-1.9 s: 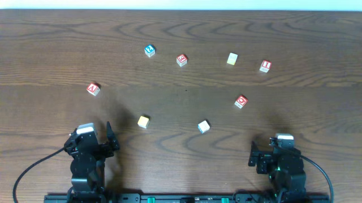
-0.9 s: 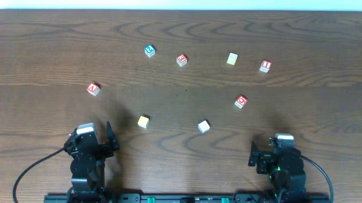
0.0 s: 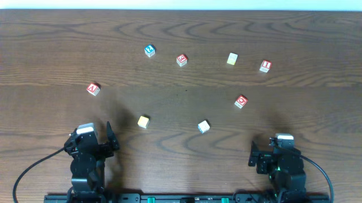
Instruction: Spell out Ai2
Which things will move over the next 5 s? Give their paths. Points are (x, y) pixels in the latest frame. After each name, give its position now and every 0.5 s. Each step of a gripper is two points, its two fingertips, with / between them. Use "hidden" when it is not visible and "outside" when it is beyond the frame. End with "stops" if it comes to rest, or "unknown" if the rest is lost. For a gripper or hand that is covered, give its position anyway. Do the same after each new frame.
red letter I block: (265, 66) (265, 66) (265, 66) (265, 66) (265, 66) (265, 66) (265, 66) (265, 66) (265, 66) (265, 66) (255, 64)
robot's right gripper: (253, 143)/(283, 144) (253, 142)/(282, 143) (248, 140)/(277, 139) (252, 99)/(283, 96) (263, 36)/(293, 44) (270, 21)/(294, 33) (259, 46)/(280, 57) (257, 60)/(273, 69) (259, 61)/(270, 67) (262, 63)/(268, 66) (261, 58)/(267, 60)

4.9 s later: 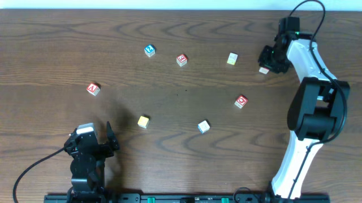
red letter I block: (265, 68) (214, 49) (186, 70) (187, 75) (185, 78) (184, 89) (186, 88) stops
robot's right gripper: (262, 64)/(268, 67) (206, 49)/(212, 49) (182, 71)/(188, 70) (184, 76)/(190, 75) (182, 79)/(188, 78) (181, 90)/(187, 89) (182, 89)/(189, 89) (184, 88)/(190, 88) (184, 87)/(190, 88) (182, 88)/(193, 88) (182, 77)/(197, 77)

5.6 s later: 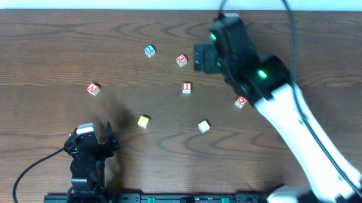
robot's left gripper: (78, 130)/(107, 124) (78, 130)/(108, 124) (78, 130)/(107, 124) (89, 114)/(119, 114) (96, 60)/(127, 63) (122, 4)/(148, 7) (138, 28)/(161, 26) (144, 34)/(166, 28) (145, 50)/(166, 38) (143, 54)/(162, 39) (142, 57)/(159, 42)
robot's right gripper: (200, 52)/(233, 51) (238, 103)/(274, 101) (241, 110)/(277, 108) stops

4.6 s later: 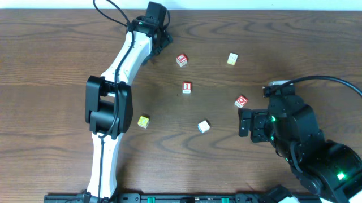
robot's left gripper: (144, 56)/(162, 41) (141, 57)/(158, 41) (144, 59)/(159, 44) (147, 55)/(156, 46) (149, 54)/(155, 48) (148, 55)/(154, 51) (156, 49)/(162, 47) (184, 61)/(191, 60) (195, 64)/(202, 64) (199, 73)/(206, 73) (197, 74)/(203, 74)

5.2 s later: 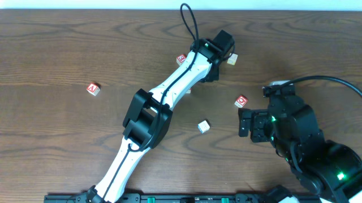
robot's left gripper: (197, 76)/(203, 77) (196, 83)/(203, 84) (196, 88)/(203, 88) (195, 88)/(204, 89) (195, 88)/(205, 88) (183, 62)/(194, 62) (107, 51)/(117, 48) (65, 52)/(79, 48) (65, 81)/(96, 80) (80, 95)/(103, 99) (74, 82)/(94, 88)

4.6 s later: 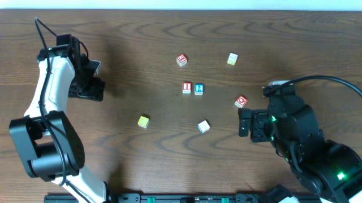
robot's left gripper: (83, 96)/(101, 99) (73, 78)/(93, 85) (80, 80)/(98, 87) (85, 84)/(103, 91) (86, 85)/(103, 92) (88, 85)/(101, 91) (91, 88)/(101, 92) (91, 88)/(98, 91) (91, 86)/(98, 88) (122, 64)/(129, 66) (164, 76)/(170, 78)

